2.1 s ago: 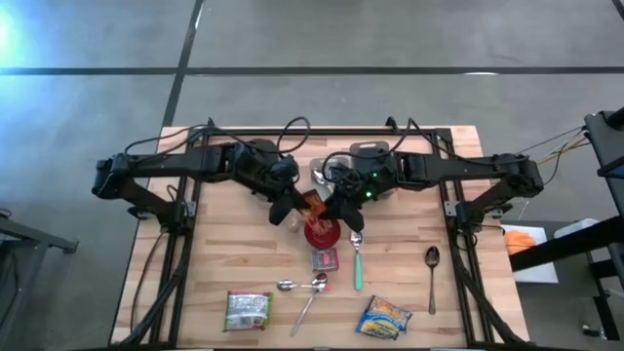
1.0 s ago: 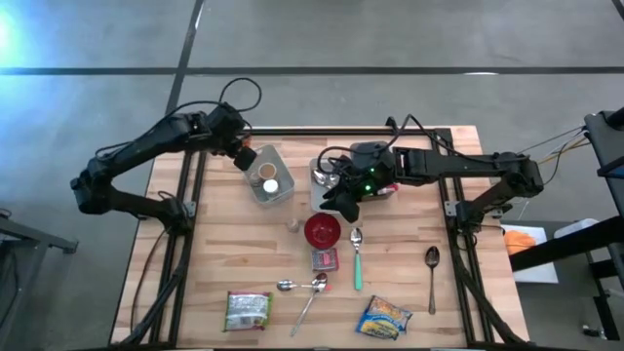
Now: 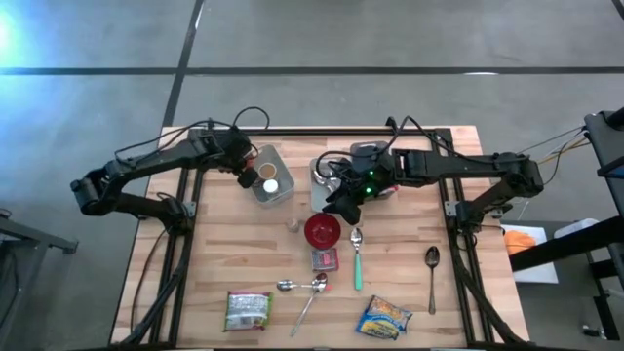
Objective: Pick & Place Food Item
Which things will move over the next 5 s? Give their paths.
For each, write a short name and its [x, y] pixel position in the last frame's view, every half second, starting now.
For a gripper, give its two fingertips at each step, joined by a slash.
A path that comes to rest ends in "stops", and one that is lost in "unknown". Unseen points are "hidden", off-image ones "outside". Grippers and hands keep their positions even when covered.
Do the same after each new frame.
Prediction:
robot's left gripper: [244, 165]/[244, 165] [247, 165]/[247, 165] [248, 169]/[248, 169] [244, 168]/[251, 173] [246, 155]/[257, 164] [237, 185]/[247, 195] [224, 247]/[233, 258] [217, 278]/[230, 284] [221, 289]/[233, 293] [223, 296]/[236, 301] [230, 300]/[233, 301]

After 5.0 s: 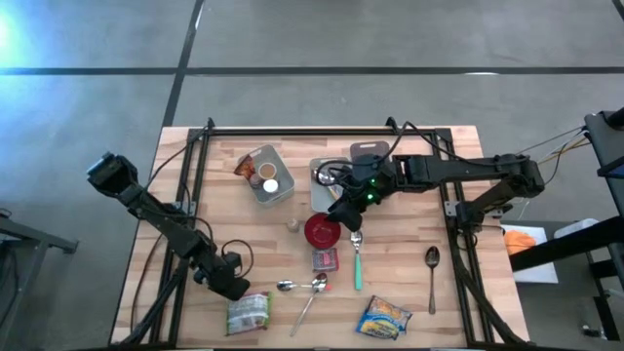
green and pink ramen packet: [249, 313] [255, 306] [268, 269] [281, 242] [283, 240] [285, 239] [286, 238] [287, 238] [287, 238] [291, 230] [315, 201]
robot's left gripper: [230, 300]/[233, 301] [244, 292]/[244, 292] [260, 264]/[260, 264] [276, 237]/[276, 237] [283, 227]/[283, 227] [286, 225]/[286, 225] [285, 226]/[285, 226] [285, 226]/[285, 226] [285, 226]/[286, 228] [279, 218]/[282, 224] [262, 199]/[264, 204]
robot's right gripper: [325, 220]/[328, 212] [326, 222]/[329, 214] [312, 228]/[313, 220] [299, 239]/[299, 231] [292, 231]/[292, 220] [287, 234]/[286, 222] [283, 236]/[282, 224] [283, 232]/[283, 230] [284, 233]/[284, 232] [285, 227]/[285, 227] [311, 186]/[311, 186]

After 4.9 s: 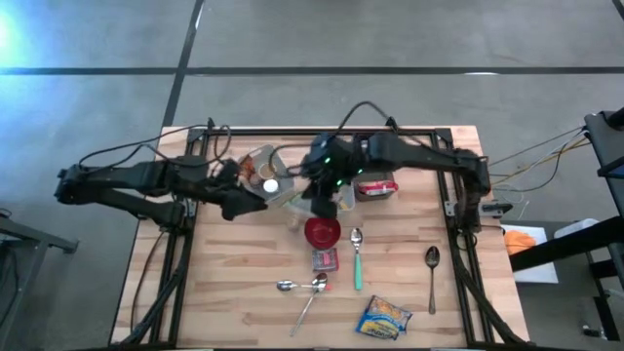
green and pink ramen packet: [308, 205] [341, 188] [375, 171] stops
robot's left gripper: [266, 201]/[268, 207] [258, 198]/[261, 203] [257, 198]/[261, 204] [256, 198]/[260, 204] stops
robot's right gripper: [303, 197]/[303, 197] [352, 150]/[352, 150] [366, 158]/[366, 158] [363, 166]/[363, 166] [361, 172]/[361, 172] [361, 181]/[362, 181] [361, 182]/[361, 182] [363, 183]/[363, 180] [365, 187]/[367, 178] [361, 184]/[365, 176] [358, 193]/[359, 184]

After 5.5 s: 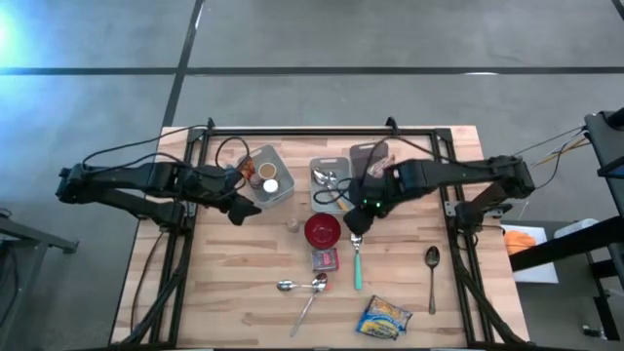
spoon with mint green handle: [357, 259] [357, 259] [357, 259] [358, 260] [358, 254] [348, 221] [338, 189] [332, 172] [332, 177] [332, 182] [333, 186]
robot's right gripper: [357, 218]/[366, 211] [356, 246]/[367, 243] [351, 256]/[362, 252] [352, 260]/[362, 257] [361, 257]/[362, 256] [363, 216]/[365, 215] [341, 169]/[342, 168] [331, 176]/[332, 175] [327, 183]/[328, 182] [329, 182]/[330, 181] [333, 189]/[334, 188]

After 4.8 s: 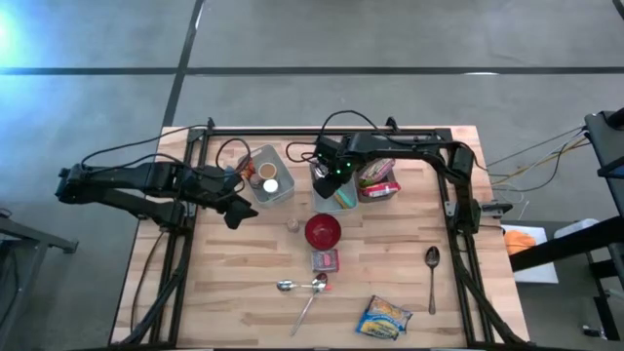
robot's left gripper: [251, 205]/[258, 214] [251, 205]/[258, 214] [251, 205]/[258, 214] [251, 206]/[258, 214] [265, 210]/[269, 224] [289, 203]/[289, 219] [295, 213]/[289, 233] [295, 214]/[290, 234] [296, 218]/[290, 236] [295, 223]/[292, 233] [292, 220]/[290, 231]
robot's right gripper: [331, 187]/[332, 186] [331, 188]/[331, 188] [333, 192]/[335, 190] [327, 195]/[333, 191] [331, 198]/[338, 191] [359, 191]/[366, 182] [383, 188]/[391, 179] stops

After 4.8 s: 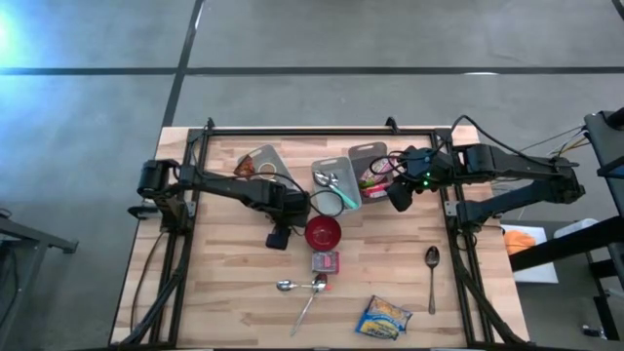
robot's left gripper: [292, 223]/[290, 233] [291, 207]/[291, 217] [259, 171]/[264, 179] [247, 181]/[253, 188] [257, 182]/[263, 189] [258, 188]/[265, 194] [260, 191]/[265, 198] [258, 192]/[264, 199] [257, 193]/[262, 201] [253, 195]/[261, 206] [252, 193]/[260, 206]

